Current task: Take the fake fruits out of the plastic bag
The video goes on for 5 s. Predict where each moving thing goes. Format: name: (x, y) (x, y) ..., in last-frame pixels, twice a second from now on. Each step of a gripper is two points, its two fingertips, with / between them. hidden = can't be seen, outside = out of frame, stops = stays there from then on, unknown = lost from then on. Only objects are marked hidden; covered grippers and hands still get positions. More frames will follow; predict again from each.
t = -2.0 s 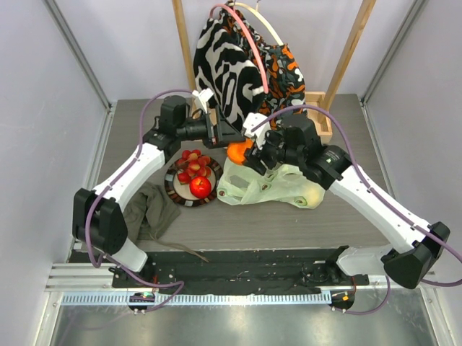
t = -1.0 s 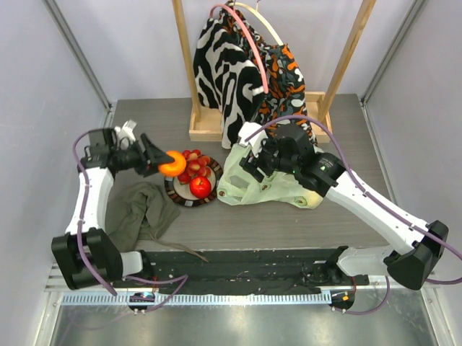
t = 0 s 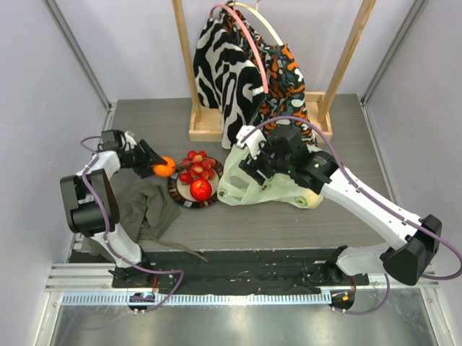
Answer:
orange fake fruit: (164, 167) (167, 169) (173, 169) (175, 172) (176, 172) (176, 172) (176, 172) (176, 172) hidden (176, 172) (176, 172)
pale green plastic bag: (267, 179) (267, 179) (267, 179) (267, 179) (268, 177) (267, 178) (268, 180) (268, 180) (272, 177) (272, 170) (271, 175)
robot's left gripper: (159, 171)/(166, 163) (161, 174)/(169, 166) (170, 172)/(178, 164) (171, 174)/(186, 163) (154, 165)/(171, 153) (205, 144)/(222, 157) (236, 167)/(244, 188) (238, 167)/(243, 188) (240, 170)/(241, 171) (241, 141)/(241, 141) (239, 151)/(239, 152)
robot's right gripper: (247, 172)/(258, 154) (247, 172)/(258, 154) (247, 172)/(257, 154) (247, 174)/(257, 156) (267, 170)/(277, 156) (301, 193)/(308, 184) (305, 197)/(312, 188) (304, 193)/(311, 184) (304, 193)/(312, 184) (284, 176)/(288, 171) (309, 199)/(312, 195)

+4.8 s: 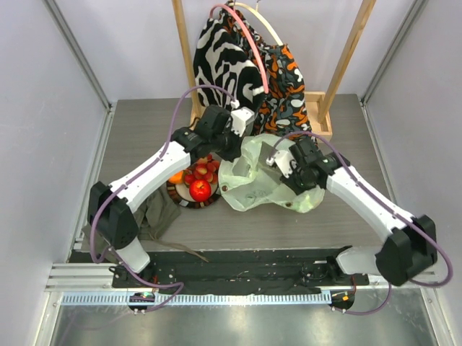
yellow fake pear: hidden hidden hidden hidden hidden (306, 195) hidden hidden hidden (314, 198) (315, 200)
pale green plastic bag: (270, 174) (271, 177) (273, 179) (274, 182) (282, 185) (279, 182) (281, 182) (283, 182) stops
robot's right gripper: (298, 195)/(301, 191) (313, 194)/(315, 190) (288, 181)/(289, 178) (294, 195)/(296, 192) (319, 213)/(320, 211) (299, 187)/(301, 184) (313, 198)/(314, 195) (325, 214)/(328, 207) (310, 198)/(318, 187) (310, 208)/(326, 191) (305, 191)/(318, 178)

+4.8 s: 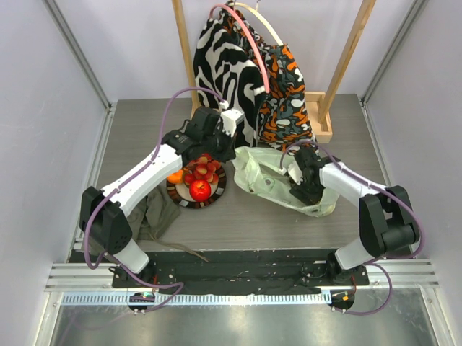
yellow fake pear: (315, 200) hidden hidden hidden (300, 196) (298, 195) (297, 194) (295, 195) (293, 195) (292, 190) (282, 180)
pale green plastic bag: (285, 181) (283, 178) (280, 175) (273, 184) (270, 189) (271, 191) (272, 192) (273, 193) (274, 197) (275, 195) (271, 192)
robot's left gripper: (234, 156)/(235, 156) (236, 155)/(236, 156) (240, 128)/(254, 138) (242, 139)/(255, 148) (254, 148)/(267, 158) (280, 165)/(291, 174) (300, 176)/(307, 185) (295, 183)/(306, 191) (283, 193)/(301, 197) (293, 189)/(306, 191) (279, 165)/(290, 169)
robot's right gripper: (315, 208)/(326, 195) (294, 174)/(308, 160) (291, 170)/(307, 159) (286, 201)/(295, 184) (289, 187)/(308, 166) (308, 214)/(321, 196) (326, 192)/(351, 176) (325, 176)/(351, 163) (329, 173)/(356, 163) (327, 174)/(355, 164) (325, 169)/(352, 158)

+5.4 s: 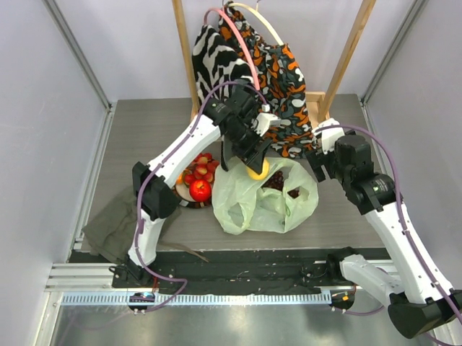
yellow fake pear: (257, 168) (174, 174) (173, 188) (179, 188) (179, 189) (178, 189) hidden (178, 189) stops
pale green plastic bag: (264, 195) (264, 194) (264, 194) (264, 194) (264, 194) (264, 194) (267, 195) (269, 196) (279, 170) (275, 182) (272, 194)
robot's left gripper: (251, 162)/(261, 171) (162, 166)/(175, 177) (164, 186)/(179, 191) (171, 187)/(187, 188) (167, 189)/(190, 190) (181, 161)/(201, 175) (224, 200)/(231, 223) (246, 220)/(248, 229) (264, 146)/(264, 146) (254, 174)/(254, 174) (249, 183)/(250, 184)
robot's right gripper: (320, 164)/(346, 152) (311, 162)/(336, 149) (308, 155)/(333, 142) (310, 156)/(335, 143) (300, 157)/(322, 142) (275, 173)/(290, 156) (269, 191)/(285, 179) (276, 202)/(294, 191) (302, 170)/(302, 170) (288, 211)/(292, 203) (280, 195)/(285, 184)

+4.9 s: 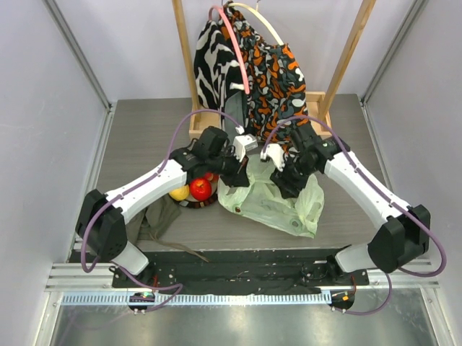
bunch of purple grapes: hidden hidden (279, 173) (284, 176) (289, 185) (292, 174) (287, 140) (233, 147) (204, 160) (193, 167) (188, 158)
pale green plastic bag: (272, 195) (273, 193) (274, 179) (274, 181) (281, 185) (284, 186) (275, 185) (269, 197) stops
robot's left gripper: (249, 184)/(249, 184) (250, 176)/(250, 176) (251, 172)/(251, 172) (253, 173)/(253, 173) (266, 151)/(266, 152) (264, 150)/(265, 150) (233, 126)/(252, 133) (159, 125)/(183, 128) (128, 134)/(152, 130) (127, 136)/(149, 130) (128, 138)/(150, 132)
robot's right gripper: (283, 198)/(287, 187) (279, 191)/(281, 188) (284, 178)/(293, 170) (282, 177)/(284, 175) (287, 181)/(288, 179) (290, 163)/(291, 162) (283, 120)/(285, 118) (225, 134)/(226, 132) (195, 154)/(197, 152) (182, 165)/(183, 163) (180, 151)/(181, 149)

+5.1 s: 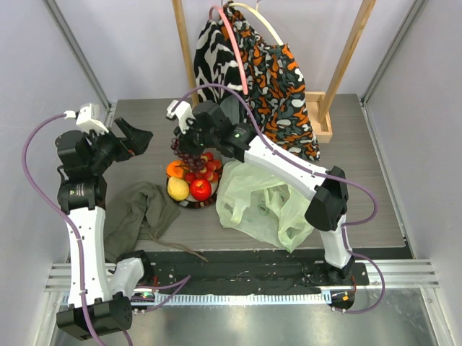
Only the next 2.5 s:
bunch of purple grapes: (188, 154) (188, 164) stops
pale green plastic bag: (269, 197) (269, 197) (269, 197) (269, 197) (291, 199) (325, 202)
robot's right gripper: (180, 149)/(181, 147) (181, 157)/(182, 155) (180, 168)/(188, 157) (184, 162)/(197, 145) (273, 197)/(282, 182) (321, 180)/(339, 163)

